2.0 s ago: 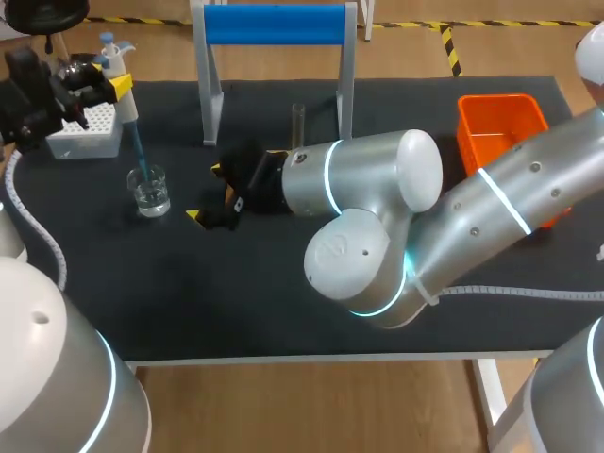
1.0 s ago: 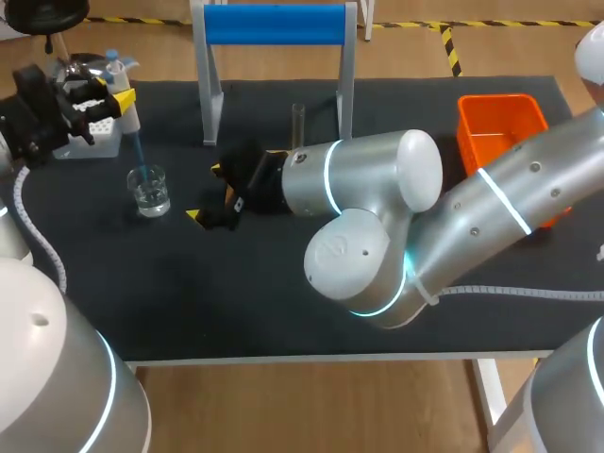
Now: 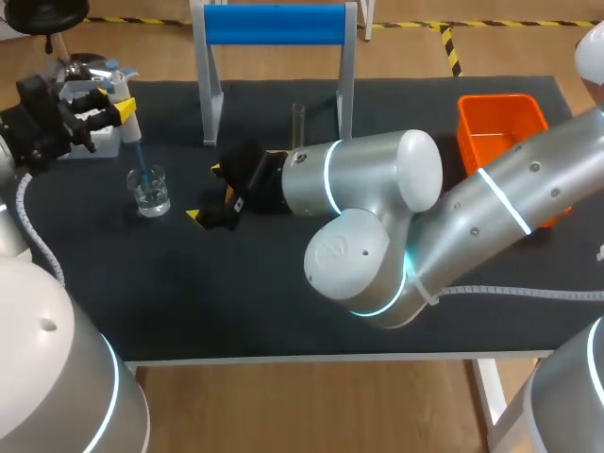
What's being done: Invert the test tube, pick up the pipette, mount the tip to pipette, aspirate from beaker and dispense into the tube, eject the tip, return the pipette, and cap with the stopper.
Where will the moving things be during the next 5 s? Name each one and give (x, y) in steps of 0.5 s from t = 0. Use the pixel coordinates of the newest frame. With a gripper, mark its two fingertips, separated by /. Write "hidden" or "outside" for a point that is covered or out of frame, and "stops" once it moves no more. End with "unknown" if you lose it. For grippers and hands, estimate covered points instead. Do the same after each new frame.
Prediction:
robot's right gripper: (189, 213)/(210, 175) (189, 213)/(210, 175) (189, 213)/(210, 175) (189, 213)/(210, 175) (189, 213)/(210, 175) (187, 202)/(207, 162) (208, 152)/(228, 111) (228, 111)/(242, 71) (229, 86)/(227, 44) (200, 65)/(190, 27) (166, 65)/(154, 30)

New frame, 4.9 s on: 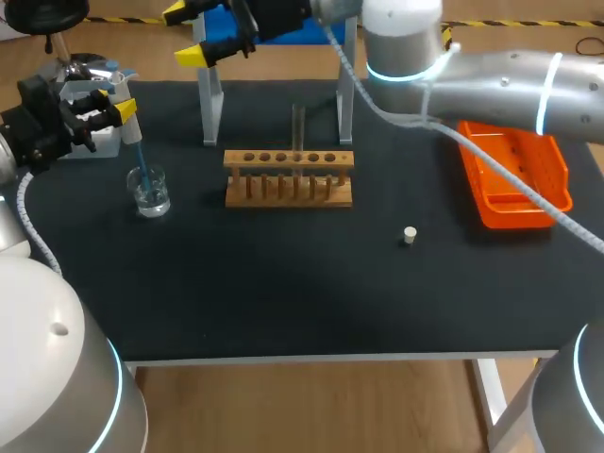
robot's right gripper: (172, 59)/(159, 24) (156, 65)/(142, 33) (132, 56)/(123, 40) (110, 49)/(110, 48) (100, 53)/(100, 53) (97, 58)/(97, 58) (95, 63)/(95, 63) (94, 65)/(94, 65) (95, 71)/(95, 71) (99, 77)/(99, 77) (96, 71)/(96, 71)

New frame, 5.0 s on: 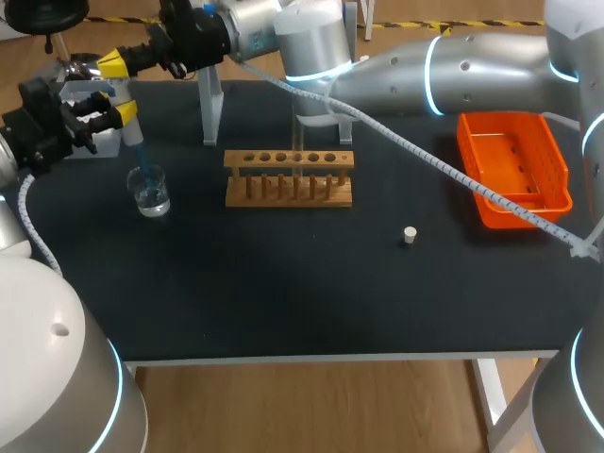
robot's right gripper: (96, 71)/(96, 71) (102, 52)/(95, 40) (166, 48)/(151, 17) (240, 65)/(227, 35) (301, 83)/(293, 52) (322, 110)/(315, 77) (322, 131)/(316, 98) (317, 148)/(312, 115) (305, 151)/(299, 119) (293, 143)/(287, 111) (287, 147)/(284, 114)

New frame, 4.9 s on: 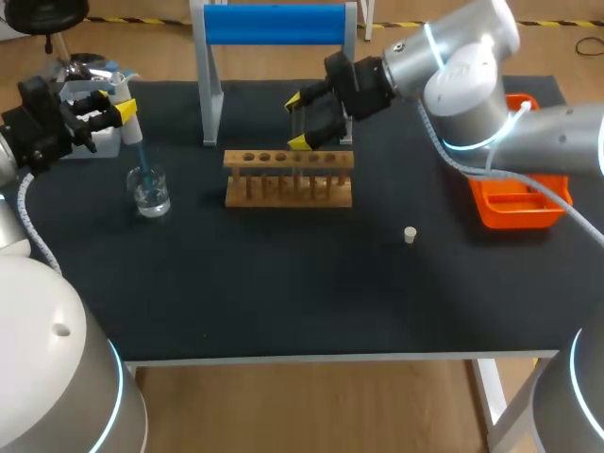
white pipette with blue tip: (128, 120) (128, 120) (128, 120) (128, 120) (128, 120) (131, 116) (128, 99) (138, 76) (170, 46) (208, 26) (245, 16)
robot's left gripper: (126, 94)/(133, 101) (126, 94)/(133, 101) (126, 94)/(133, 101) (126, 94)/(133, 101) (126, 94)/(133, 101) (129, 89)/(137, 97) (124, 70)/(132, 79) (134, 46)/(143, 55) (169, 9)/(177, 17) outside outside
robot's right gripper: (287, 146)/(284, 113) (285, 151)/(282, 117) (281, 156)/(278, 122) stops

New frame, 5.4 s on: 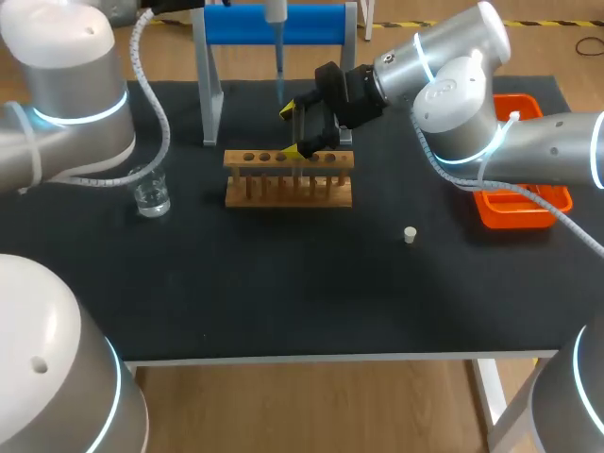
white pipette with blue tip: (276, 8) (282, 7) (288, 6) (293, 5) (293, 5) (293, 5) (294, 6) (296, 9) (296, 11) (296, 15) (294, 17)

